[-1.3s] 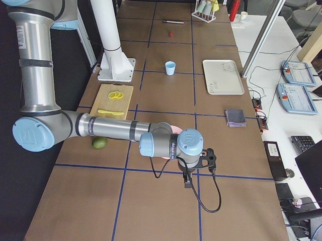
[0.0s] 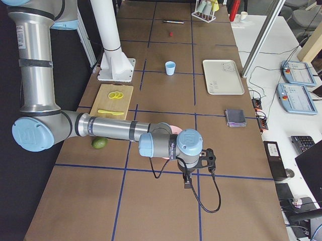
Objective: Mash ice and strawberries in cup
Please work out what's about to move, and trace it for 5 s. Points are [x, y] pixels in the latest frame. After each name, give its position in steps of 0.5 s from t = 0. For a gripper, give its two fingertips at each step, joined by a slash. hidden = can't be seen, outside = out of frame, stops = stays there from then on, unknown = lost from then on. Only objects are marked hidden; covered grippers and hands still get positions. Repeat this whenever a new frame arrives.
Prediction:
robot's right gripper: [185, 164]/[187, 183] [186, 163]/[187, 183] [188, 151]/[191, 169] [183, 135]/[183, 152] [176, 128]/[175, 143] [172, 133]/[172, 146] [167, 136]/[168, 147] [165, 139]/[166, 149] [165, 141]/[166, 151] stops

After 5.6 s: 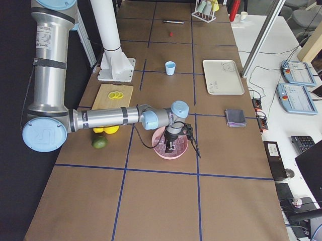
clear ice cube: [168, 151] [171, 140] [174, 129] [175, 110] [175, 83] [175, 62] [173, 62] [171, 62] [170, 62] hidden hidden
robot's right gripper: [165, 144]/[166, 152] [166, 145]/[166, 148] [165, 135]/[166, 139] [183, 101]/[183, 105] [184, 70]/[184, 73] [174, 59]/[174, 61] [171, 60]/[171, 62] [170, 60]/[170, 62] [170, 60]/[170, 63] [170, 56]/[170, 64] [174, 54]/[173, 63]

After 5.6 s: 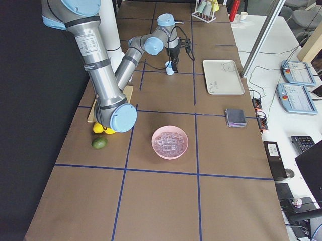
robot's right gripper: [177, 62]/[177, 72] [177, 80]/[176, 92] [176, 107]/[177, 121] [177, 127]/[177, 140] [177, 139]/[177, 149] [175, 140]/[175, 147] [174, 140]/[175, 148] [176, 143]/[177, 151] stops

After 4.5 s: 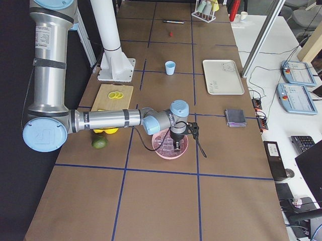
clear ice cube: [175, 151] [175, 151] [175, 151] [173, 145] [170, 139] [172, 125] [181, 93] [175, 68] [172, 62] stops
robot's right gripper: [175, 144]/[176, 152] [175, 144]/[175, 152] [174, 144]/[174, 152] [173, 145]/[174, 152] [171, 144]/[171, 147] [171, 125]/[171, 128] [181, 88]/[181, 91] [175, 66]/[175, 69] [172, 60]/[172, 62] stops

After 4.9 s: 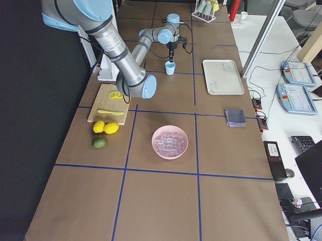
robot's right gripper: [171, 60]/[171, 62] [171, 60]/[171, 62] [171, 57]/[170, 63] [171, 55]/[170, 63] [172, 53]/[171, 61] [176, 60]/[175, 69] [176, 79]/[176, 91] [172, 107]/[174, 120] [171, 124]/[172, 138] [170, 131]/[171, 145] [171, 132]/[171, 144]

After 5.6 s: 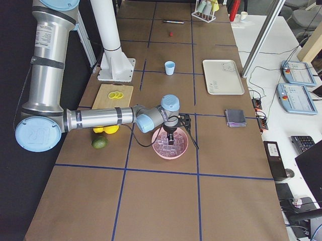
clear ice cube: [170, 143] [170, 143] [170, 143] [170, 142] [170, 134] [170, 127] [171, 94] [171, 68] [168, 61] stops
robot's right gripper: [170, 133]/[170, 144] [169, 135]/[169, 145] [168, 136]/[169, 145] [168, 137]/[169, 144] [169, 138]/[169, 141] [169, 125]/[169, 128] [177, 92]/[177, 94] [171, 65]/[171, 67] [169, 59]/[168, 61] [168, 60]/[168, 62] [169, 62]/[169, 64]

